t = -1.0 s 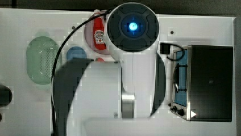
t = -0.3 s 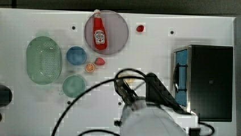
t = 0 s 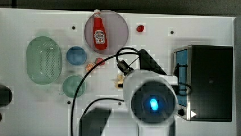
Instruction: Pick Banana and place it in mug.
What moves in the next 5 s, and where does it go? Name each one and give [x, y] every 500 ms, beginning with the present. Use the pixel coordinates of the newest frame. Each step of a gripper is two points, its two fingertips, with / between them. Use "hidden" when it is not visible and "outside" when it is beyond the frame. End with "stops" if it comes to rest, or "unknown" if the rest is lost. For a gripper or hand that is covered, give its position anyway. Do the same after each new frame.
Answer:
yellow peeled toy banana: [124, 80] [124, 80] hidden hidden hidden hidden hidden hidden [78, 95] hidden hidden
gripper: [142, 88]/[126, 70] [135, 91]/[121, 81] [131, 87]/[118, 80] [130, 88]/[119, 82] [126, 85]/[120, 82] [127, 87]/[120, 83] [133, 82]/[124, 77] [119, 88]/[109, 82] [71, 100]/[64, 95] [58, 91]/[52, 85] [81, 99]/[72, 87]

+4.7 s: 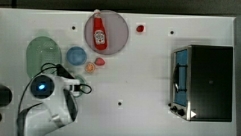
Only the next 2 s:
gripper: [69, 91]/[61, 83] [81, 99]/[71, 86] [82, 87]/[71, 71] [116, 79]/[102, 56] [157, 89]/[144, 63]

